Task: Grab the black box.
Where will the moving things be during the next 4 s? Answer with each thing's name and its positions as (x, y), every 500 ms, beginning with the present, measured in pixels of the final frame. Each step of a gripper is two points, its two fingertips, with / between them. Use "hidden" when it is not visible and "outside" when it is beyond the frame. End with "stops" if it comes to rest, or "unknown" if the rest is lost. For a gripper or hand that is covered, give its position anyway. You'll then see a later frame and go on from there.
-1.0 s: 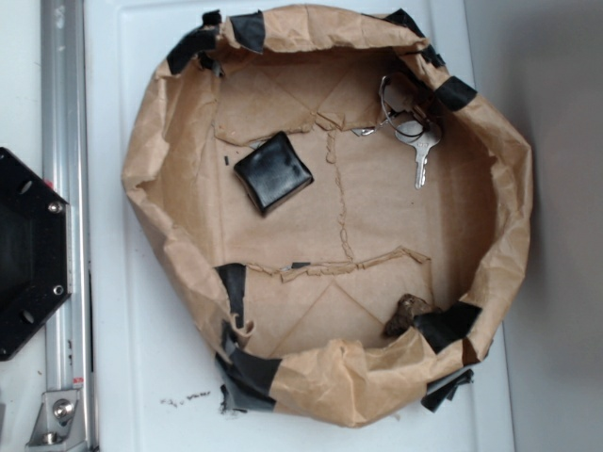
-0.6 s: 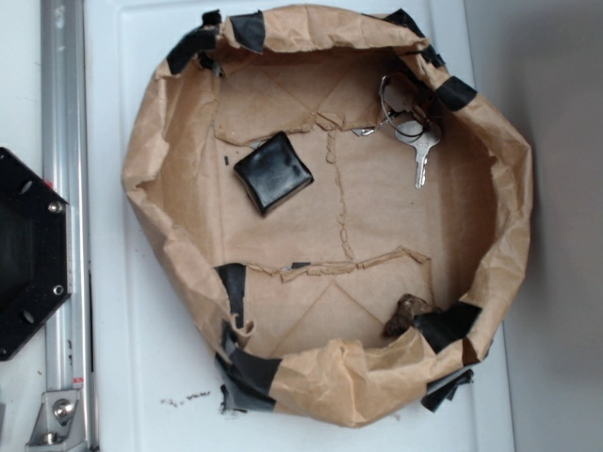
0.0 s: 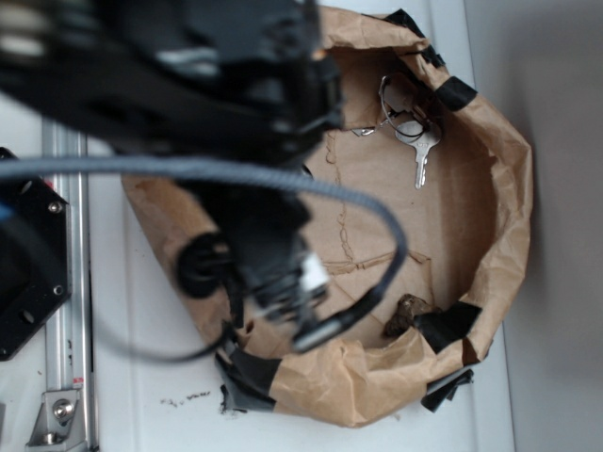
black box: (273, 172) hidden hidden (273, 172) (273, 172) hidden (274, 167) (282, 183) hidden
black robot gripper: (290, 297)/(231, 122) (312, 268)/(256, 114) (318, 268)/(264, 118) (318, 245)/(264, 112) (306, 212)/(254, 99) (288, 213)/(242, 108) (322, 195)/(275, 108) (318, 245)/(278, 151) (300, 271)/(262, 174)

